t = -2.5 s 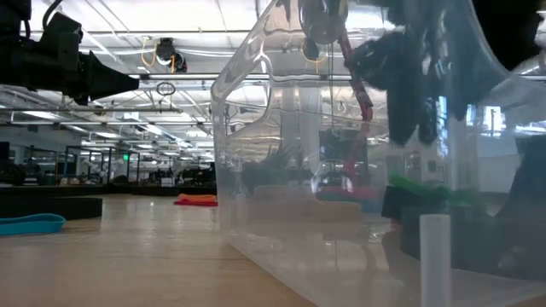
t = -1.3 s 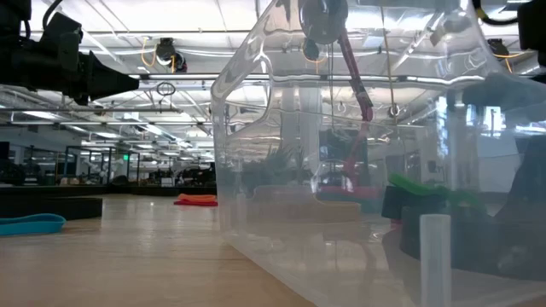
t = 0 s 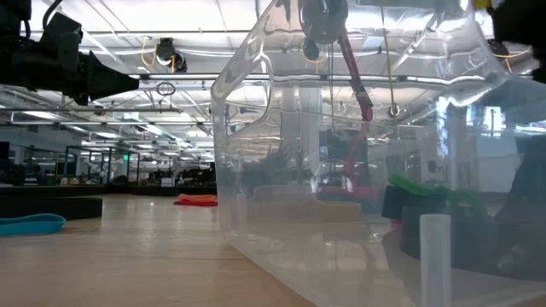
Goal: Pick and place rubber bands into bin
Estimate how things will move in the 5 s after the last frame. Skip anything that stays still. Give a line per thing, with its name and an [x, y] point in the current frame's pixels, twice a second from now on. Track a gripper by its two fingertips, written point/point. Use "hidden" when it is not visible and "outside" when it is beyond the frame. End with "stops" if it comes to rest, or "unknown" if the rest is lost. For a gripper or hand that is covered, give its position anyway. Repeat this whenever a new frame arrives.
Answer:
orange rubber band: hidden hidden hidden hidden [358, 169] [358, 205] [356, 232] stops
robot's right gripper: outside outside outside outside [345, 112]/[345, 112] [359, 128]/[352, 129] [389, 43]/[366, 56] outside [386, 104]/[380, 106] [408, 177]/[402, 177] [424, 196]/[420, 196]

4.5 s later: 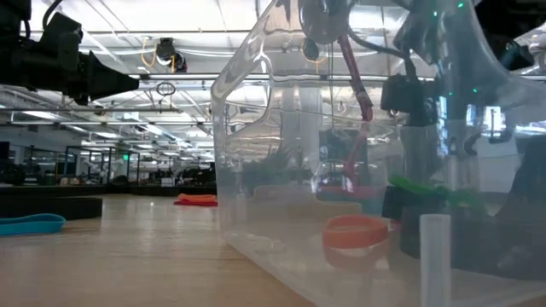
wide teal rubber band: [372, 201] [372, 201] [374, 162] [380, 64] [395, 26] [423, 96] [439, 159] [443, 175] [454, 198] [456, 203] [456, 203]
robot's right gripper: [408, 177]/[402, 177] [424, 196]/[420, 196] [417, 182]/[417, 182] [374, 36]/[374, 36] outside [405, 14]/[405, 14] [420, 111]/[419, 112] [432, 91]/[412, 96] outside outside outside

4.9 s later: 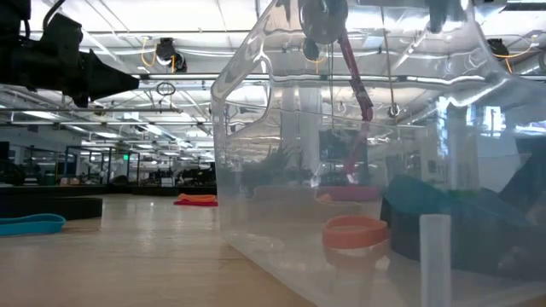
robot's left gripper: [140, 85]/[140, 82] [139, 86]/[140, 84] [139, 70]/[140, 67] [139, 68]/[139, 63] [139, 59]/[137, 43] [175, 0]/outside [157, 41]/[138, 24] [90, 168]/[54, 164] [63, 233]/[17, 239] [58, 239]/[24, 245] [40, 235]/[38, 235]
robot's right gripper: outside outside outside outside outside outside [412, 2]/[407, 14] [414, 11]/[408, 22] stops

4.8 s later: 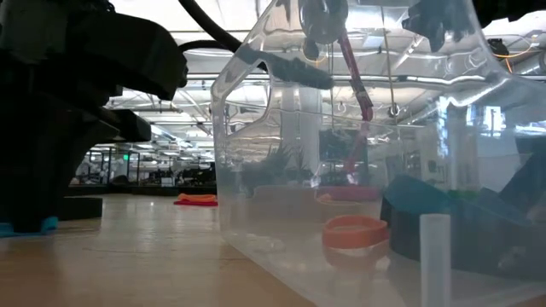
thin blue rubber band: [24, 226] hidden hidden hidden [348, 21] [337, 127] [339, 153] [349, 161] [360, 170] [361, 191] [360, 209]
robot's left gripper: [33, 246]/[31, 246] [118, 85]/[117, 85] outside outside outside [360, 104]/[360, 103] [367, 112]/[369, 110] [366, 115]/[371, 109] [362, 120]/[376, 102] [348, 23]/outside outside

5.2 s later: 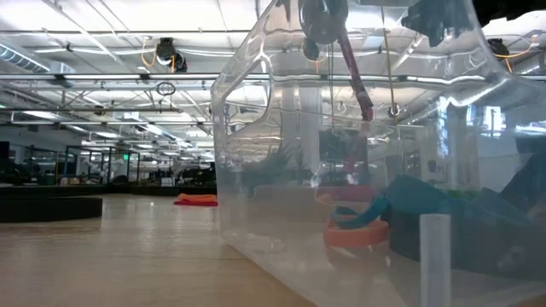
black rubber band: [46, 209] [46, 209] [46, 209] [46, 209] [46, 209] [71, 183] [163, 81] hidden hidden hidden [380, 107]
robot's left gripper: outside outside [106, 108]/[91, 102] [71, 197]/[49, 197] [74, 215]/[66, 216] [71, 205]/[71, 205] outside outside outside outside [425, 56]/[425, 55]
robot's right gripper: [414, 12]/[408, 21] [413, 13]/[407, 21] [411, 17]/[406, 25] [408, 24]/[405, 30] stops

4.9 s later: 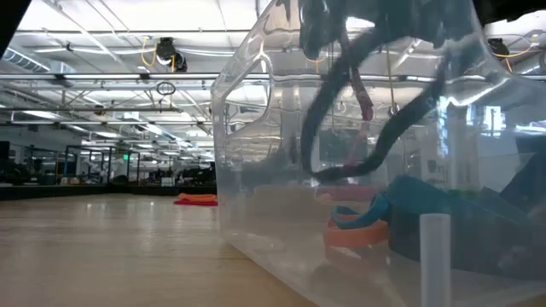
black rubber band: [377, 101] [390, 131] [403, 162] [414, 186] stops
robot's left gripper: [421, 24]/[422, 22] [418, 90]/[420, 89] [422, 90]/[433, 77] outside outside outside [295, 1]/outside [266, 48]/[265, 39] [275, 124]/[273, 115] [275, 157]/[275, 152] [280, 166]/[282, 162]

